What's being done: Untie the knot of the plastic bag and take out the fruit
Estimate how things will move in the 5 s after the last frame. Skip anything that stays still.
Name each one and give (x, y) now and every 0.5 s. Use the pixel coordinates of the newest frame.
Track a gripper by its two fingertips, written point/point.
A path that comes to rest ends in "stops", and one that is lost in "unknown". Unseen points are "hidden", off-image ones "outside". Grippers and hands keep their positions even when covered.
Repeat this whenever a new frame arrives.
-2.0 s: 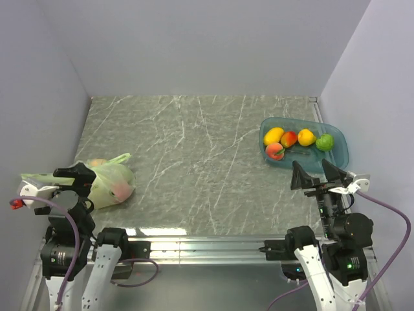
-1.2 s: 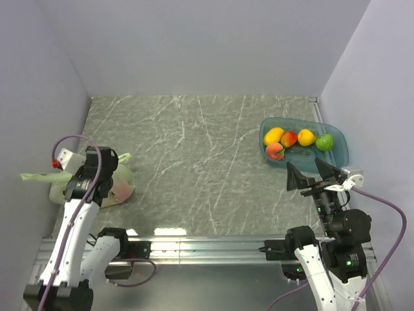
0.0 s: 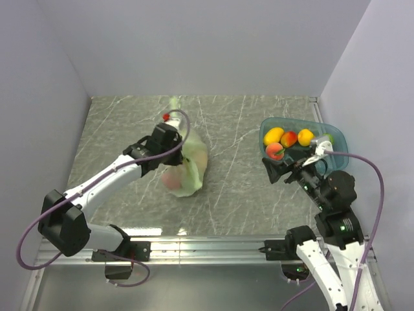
light green plastic bag: (185, 163) (186, 168) (186, 168) (184, 167) (165, 167) (172, 174) (171, 177) (181, 167) (186, 169) (191, 171) (190, 171)
orange peach: (200, 159) (202, 174) (202, 174) (199, 174) (180, 172) (189, 177) (189, 181) (180, 178) (193, 186) stops
green pear: hidden hidden hidden hidden hidden hidden hidden (159, 184) (173, 191) stops
robot's left gripper: (182, 158)/(182, 158) (167, 164)/(187, 164) (170, 165)/(182, 159) (173, 161)/(173, 161) (156, 161)/(156, 161) (174, 165)/(174, 165) (170, 166)/(170, 166) (149, 159)/(149, 159) (141, 155)/(157, 145) (167, 159)/(183, 150) (174, 159)/(183, 154)
robot's right gripper: (263, 157)/(284, 148) (221, 157)/(239, 149) (194, 147)/(211, 144) (195, 156)/(195, 156) (206, 153)/(216, 150) (173, 159)/(183, 149) (183, 160)/(183, 160) (223, 154)/(223, 154) (223, 163)/(234, 160) (207, 150)/(221, 140) (209, 163)/(214, 158)

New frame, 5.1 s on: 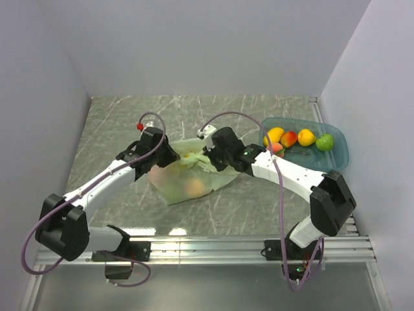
light green plastic bag: (190, 170) (180, 155) (180, 162) (182, 169) (188, 166) (193, 166) (193, 167) (194, 172) (198, 169) stops
orange peach: (195, 188) (178, 174) (174, 177) (176, 184) (178, 182) (189, 181) (188, 182) (187, 185) (191, 182) (196, 178) (197, 179)
green pear: (173, 192) (157, 175) hidden hidden hidden hidden hidden hidden hidden hidden hidden
yellow banana bunch: (185, 163) (175, 153) (172, 153) (171, 162) (182, 159) (185, 159) (190, 158) (191, 160) hidden hidden hidden
robot's left gripper: (178, 157)/(179, 156) (155, 132)/(155, 132) (160, 146)/(160, 146) (154, 165)/(154, 165) (160, 164)/(160, 164) (145, 142)/(163, 142) (179, 153)/(189, 155) (178, 169)/(189, 171) (180, 184)/(190, 185) (178, 194)/(187, 194) (172, 154)/(190, 156)
robot's right gripper: (212, 163)/(213, 162) (243, 154)/(243, 154) (233, 160)/(248, 153) (194, 159)/(206, 151) (227, 139)/(227, 139) (216, 148)/(229, 145) (202, 158)/(214, 148) (195, 166)/(205, 155) (209, 157)/(217, 154) (228, 143)/(240, 143) (205, 157)/(216, 154)

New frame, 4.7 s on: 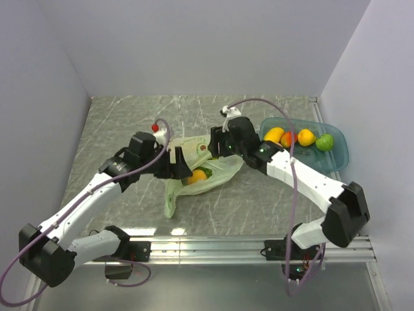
green grape bunch: (204, 171) (205, 168) (205, 168) (203, 172) hidden hidden hidden hidden hidden (198, 165) (201, 167)
yellow banana bunch: hidden (204, 160) (199, 158) (195, 157) (193, 156) hidden hidden hidden hidden (202, 156) (203, 157)
robot's left gripper: (175, 173)/(192, 174) (177, 163)/(192, 165) (160, 142)/(162, 142) (160, 146)/(180, 144) (168, 167)/(188, 166) (168, 170)/(187, 172) (174, 165)/(193, 168) (179, 160)/(193, 164) (173, 163)/(173, 163) (174, 186)/(174, 186) (176, 188)/(176, 188)
robot's right gripper: (210, 147)/(222, 144) (205, 175)/(216, 171) (218, 200)/(229, 197) (205, 170)/(217, 164) (190, 174)/(200, 167) (194, 170)/(194, 170) (196, 164)/(196, 164) (194, 167)/(194, 167) (213, 169)/(213, 169) (241, 152)/(249, 154) (195, 153)/(210, 146)

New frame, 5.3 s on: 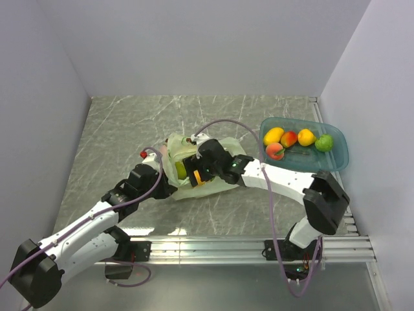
orange peach: (199, 178) (195, 178) (197, 163) (225, 141) (294, 138) (302, 152) stops
robot's right gripper: (188, 179)/(204, 169) (191, 193)/(205, 185) (192, 179)/(202, 173) (223, 146)/(234, 143) (291, 146)/(301, 152) (291, 145)/(308, 157) (220, 151)/(236, 145) (187, 177)/(197, 166) (196, 174)/(209, 163) (201, 171)/(201, 171) (199, 164)/(199, 164)

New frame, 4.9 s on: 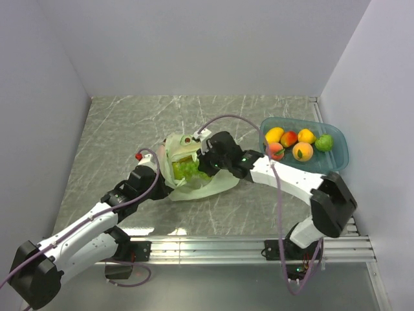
orange peach: (302, 152) (303, 152) (302, 152) (313, 155) (323, 159) (326, 156) (325, 155) (325, 155) (325, 155) hidden hidden
green grape bunch: (193, 170) (229, 136) (276, 130) (288, 148) stops
green pear: (178, 170) (178, 170) (178, 170) (178, 170) (176, 170) (175, 172) (176, 174) (180, 178) (194, 163) (247, 155) (307, 155)
robot's right gripper: (200, 168)/(200, 168) (219, 141)/(219, 141) (297, 127)/(297, 127) (285, 129)/(302, 137) (202, 149)/(216, 142) (174, 173)/(189, 166) (167, 173)/(181, 167) (171, 175)/(181, 170) (186, 165)/(197, 158) (271, 125)/(285, 129) (306, 136)/(320, 150)

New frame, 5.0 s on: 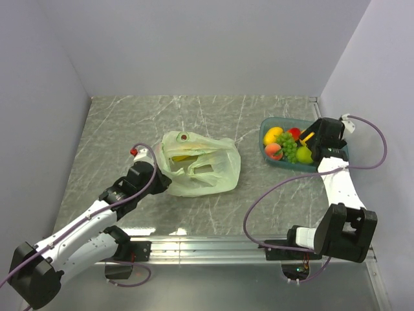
light green plastic bag: (198, 165) (198, 165) (197, 163) (196, 161) (195, 154) (195, 154) (191, 167) (193, 166) stops
yellow banana bunch: (186, 157) (186, 157) (185, 157) hidden (193, 146) (194, 148) (181, 172) (182, 172) (182, 172) (182, 172) hidden
robot's left gripper: (170, 180)/(170, 180) (172, 181)/(172, 181) (171, 177)/(171, 177) (169, 173)/(169, 173) (169, 171)/(169, 171) (172, 173)/(172, 173) (169, 175)/(169, 175) (165, 181)/(165, 181) (168, 185)/(168, 185) stops
robot's right gripper: (306, 136)/(320, 149) (267, 129)/(284, 133) (183, 168)/(193, 159) (178, 163)/(187, 154) (201, 143)/(215, 133) (202, 146)/(214, 138) (187, 180)/(191, 177) (213, 156)/(215, 155) (195, 158)/(209, 151) (187, 183)/(195, 170) (190, 192)/(194, 178)

